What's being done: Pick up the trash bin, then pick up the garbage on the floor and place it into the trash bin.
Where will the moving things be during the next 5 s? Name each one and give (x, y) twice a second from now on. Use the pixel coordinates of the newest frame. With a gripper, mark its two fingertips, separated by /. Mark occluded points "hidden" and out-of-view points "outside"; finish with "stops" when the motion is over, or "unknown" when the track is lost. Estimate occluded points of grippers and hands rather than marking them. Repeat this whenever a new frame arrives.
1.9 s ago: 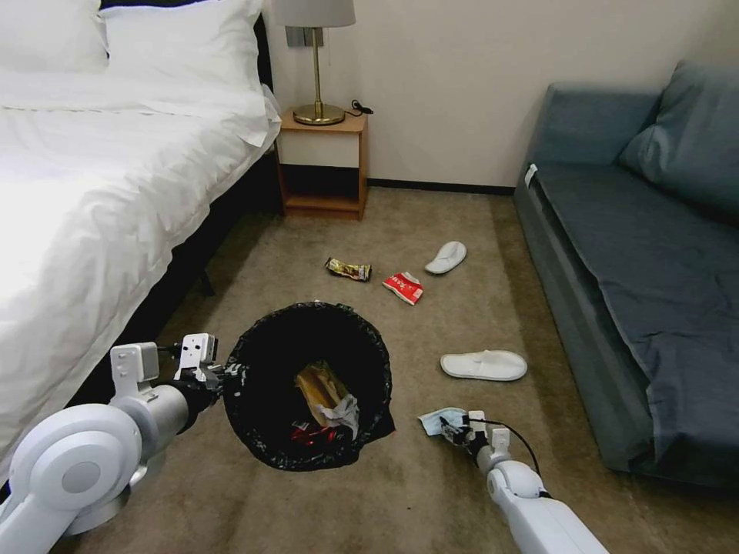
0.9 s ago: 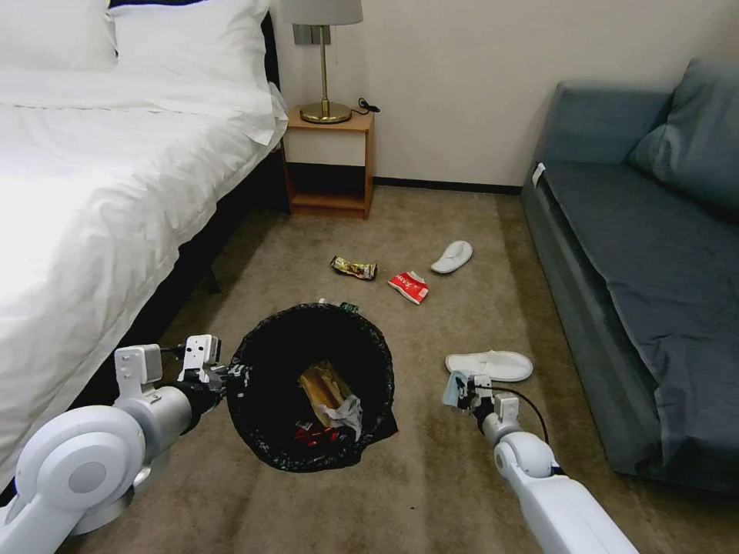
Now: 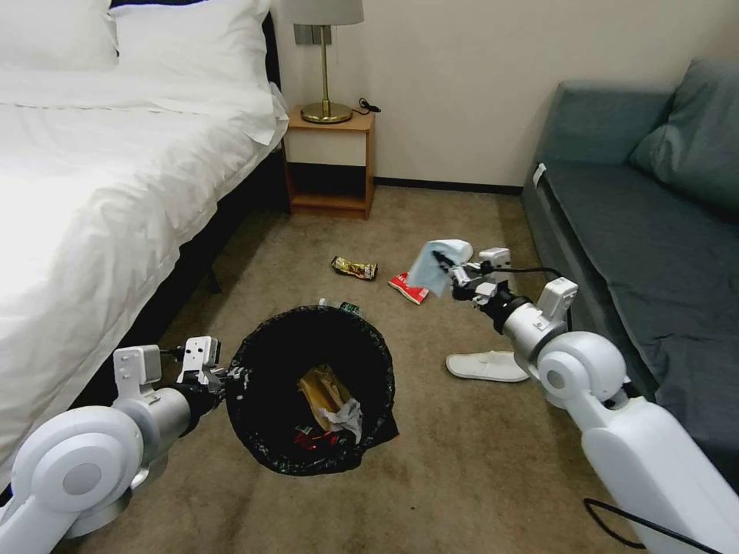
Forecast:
light blue face mask: (436, 265) (360, 293) (330, 323) (328, 331) (330, 325) (328, 319) (322, 341) (326, 347) (336, 346) (346, 351) (348, 369)
robot's right gripper: (434, 255)/(434, 255) (357, 276)/(357, 276) (319, 329)/(315, 334) (330, 322)/(305, 350) (334, 304)/(296, 347) (326, 306)/(287, 355) (317, 327)/(290, 391) (329, 337)/(305, 401) (333, 325)/(305, 388) (358, 317)/(328, 372) (381, 304)/(352, 358)

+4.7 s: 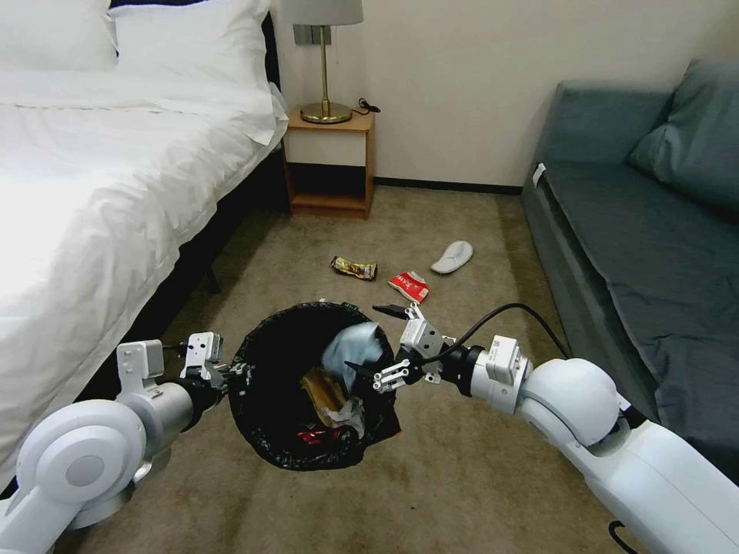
black lined trash bin: (313, 385) (311, 384) (310, 382) (305, 382) (301, 376) (297, 369) (283, 354) (272, 342) (267, 337) stops
light blue face mask: (351, 353) (346, 382) (341, 411) (337, 415) (333, 409) (329, 403) (317, 387) (307, 375) (303, 370) stops
white slipper: (490, 366) (490, 366) (490, 366) (490, 366) (490, 366) (490, 366) (494, 379) (500, 394) (508, 417) (519, 448) (530, 479)
crumpled white tissue: hidden hidden hidden hidden hidden hidden hidden (350, 380) (349, 400) (349, 429) (349, 457)
robot's left gripper: (257, 364)/(258, 364) (259, 364)/(260, 364) (257, 362)/(258, 362) (248, 361)/(250, 361) (245, 358)/(246, 358) (239, 352)/(240, 351) (230, 345)/(231, 345) (211, 330)/(212, 330) (207, 327)/(208, 327) stops
robot's right gripper: (374, 311)/(346, 365) (390, 294)/(360, 348) (403, 273)/(367, 319) (444, 257)/(400, 281) (514, 274)/(466, 285) (555, 300)/(502, 309) (554, 303)/(500, 311) (549, 306)/(495, 315) (542, 310)/(489, 319) (539, 311)/(486, 320) (542, 317)/(489, 325)

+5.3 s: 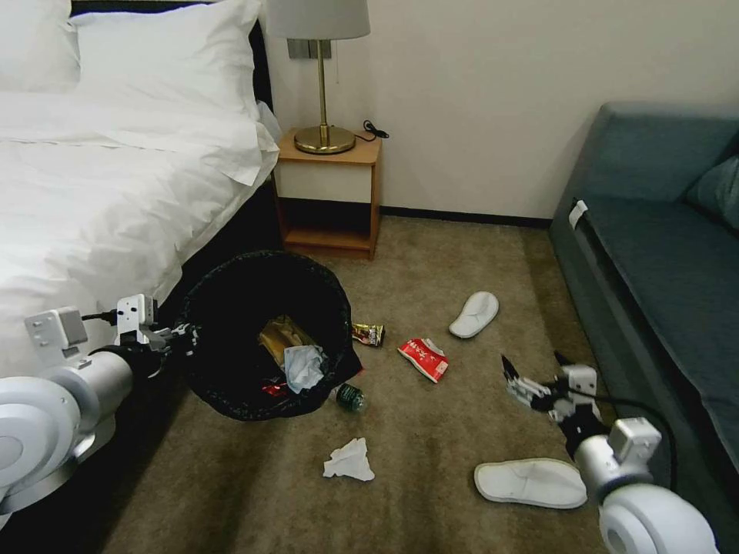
black lined trash bin: (268, 335) (270, 336) (273, 341) (278, 347) stops
light blue face mask: (304, 367) (306, 368) (309, 374) (314, 382) stops
robot's left gripper: (205, 324)/(206, 324) (206, 323)/(208, 323) (212, 326)/(213, 326) (216, 331)/(217, 331) (220, 335)/(221, 335) (221, 335)/(223, 335) (221, 332)/(223, 332) stops
robot's right gripper: (555, 349)/(502, 352) (584, 405)/(535, 412) (556, 417)/(524, 444) (541, 431)/(517, 465) (527, 458)/(508, 494) (538, 464)/(518, 497) (543, 453)/(523, 485) (548, 463)/(527, 493) (543, 472)/(524, 497) (532, 474)/(524, 482) (526, 470)/(525, 470)

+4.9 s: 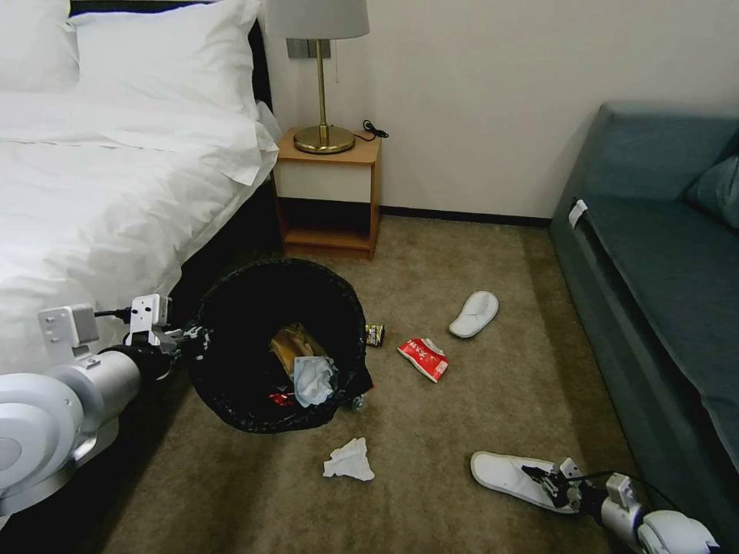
black lined trash bin: (278, 345) (283, 353) (292, 360) (303, 371) (319, 376) (326, 378) (323, 372) (319, 367) (311, 362) (299, 355) (279, 337)
light blue face mask: (313, 381) (319, 388) (328, 395) (338, 406) (354, 412) (360, 413) (357, 408) (353, 403) (345, 397) (334, 389) (312, 369)
white slipper: (527, 481) (522, 437) (497, 334) (431, 250) (348, 207) (256, 250) (251, 319) (263, 370) (281, 381) (270, 373) (251, 356)
robot's left gripper: (217, 327)/(219, 327) (222, 333)/(224, 333) (234, 340)/(235, 340) (244, 350)/(245, 350) (262, 351)/(263, 351) (271, 351)/(272, 351) (269, 347)/(270, 347) (266, 343)/(267, 343) (260, 339)/(261, 339) (245, 332)/(246, 332) (219, 317)/(220, 317)
robot's right gripper: (525, 471)/(525, 471) (529, 441)/(529, 441) (505, 327)/(505, 327) (456, 240)/(456, 240) (389, 190)/(389, 190) (287, 240)/(287, 240) (268, 295)/(268, 295) (281, 316)/(269, 327) (317, 301)/(287, 328) (386, 213)/(350, 230) (454, 243)/(419, 252)

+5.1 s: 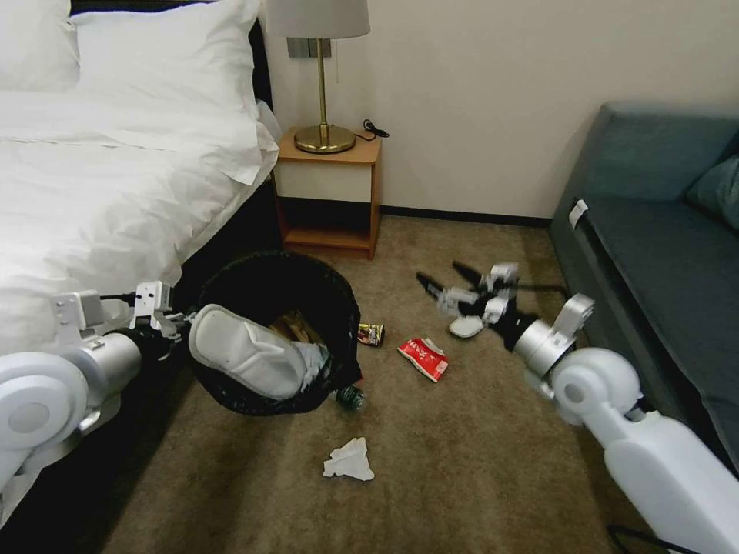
black lined trash bin: (275, 332) (268, 318) (263, 311) (261, 304) (269, 307) (275, 310) (275, 309) (274, 308) (276, 308) (275, 310) (283, 319)
light blue face mask: (307, 365) (303, 352) (299, 344) (297, 338) (306, 341) (312, 343) (312, 342) (311, 340) (313, 341) (312, 343) (318, 351)
white slipper: (247, 352) (240, 338) (236, 332) (233, 326) (240, 330) (245, 334) (245, 332) (245, 330) (246, 331) (246, 333) (252, 342)
crumpled white tissue: (349, 461) (349, 461) (349, 461) (349, 461) (349, 460) (348, 458) (346, 455) (350, 455) (372, 419) (425, 354) (432, 271)
robot's left gripper: (218, 313)/(219, 313) (212, 301)/(213, 301) (205, 292)/(206, 292) (202, 286)/(203, 286) (210, 288)/(211, 288) (216, 289)/(217, 289) (217, 289)/(218, 289) (217, 289)/(218, 289) (219, 288)/(220, 288) (218, 294)/(219, 294) (222, 298)/(223, 298)
robot's right gripper: (454, 264)/(420, 274) (451, 351)/(420, 366) (425, 400)/(395, 418) (391, 423)/(361, 443) (380, 446)/(351, 471) (379, 448)/(352, 475) (368, 451)/(351, 470) (364, 460)/(362, 462) (376, 430)/(376, 430) (434, 362)/(434, 362) (470, 268)/(470, 268)

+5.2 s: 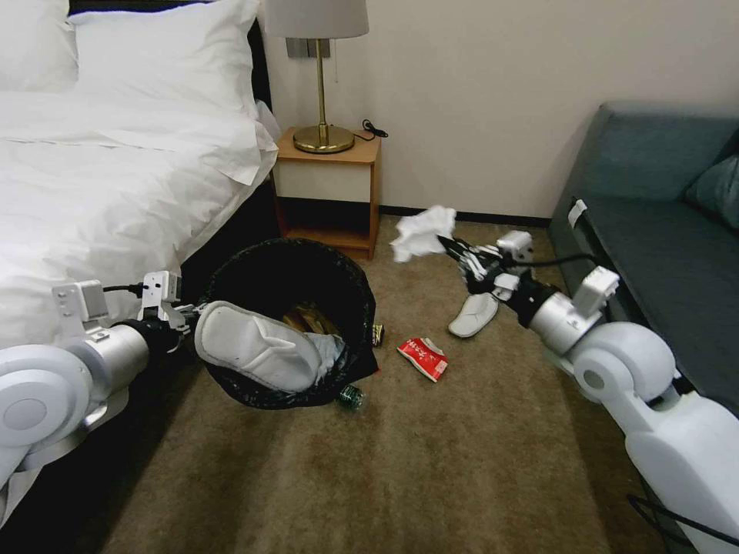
black lined trash bin: (289, 323) (291, 334) (293, 344) (295, 351) (297, 351) (291, 341) (273, 317) (263, 306) (260, 304) (263, 306) (268, 308)
light blue face mask: (322, 356) (324, 367) (327, 379) (328, 385) (329, 385) (330, 384) hidden hidden hidden hidden hidden
white slipper: (256, 346) (259, 356) (263, 367) (264, 373) (265, 372) (259, 363) (243, 341) (236, 331) (234, 328) (235, 330) (238, 334)
crumpled white tissue: (424, 233) (378, 258) (333, 283) (316, 331) (331, 380) (323, 371) (306, 345) (298, 334) (296, 331) (300, 334) (304, 337)
robot's left gripper: (229, 303)/(230, 303) (244, 323)/(245, 323) (239, 329)/(240, 329) (238, 329)/(239, 329) (239, 328)/(240, 328) (233, 321)/(234, 321) (213, 297)/(214, 297) (201, 282)/(202, 281) (199, 283)/(200, 283) (205, 286)/(207, 286) (207, 289)/(208, 289)
robot's right gripper: (444, 240)/(444, 240) (356, 231)/(356, 231) (317, 287)/(316, 287) (327, 275)/(306, 301) (343, 261)/(304, 309) (394, 212)/(347, 242) (487, 247)/(438, 257) (537, 287)/(484, 293) (540, 289)/(486, 297) (540, 295)/(486, 304) (529, 295)/(476, 308)

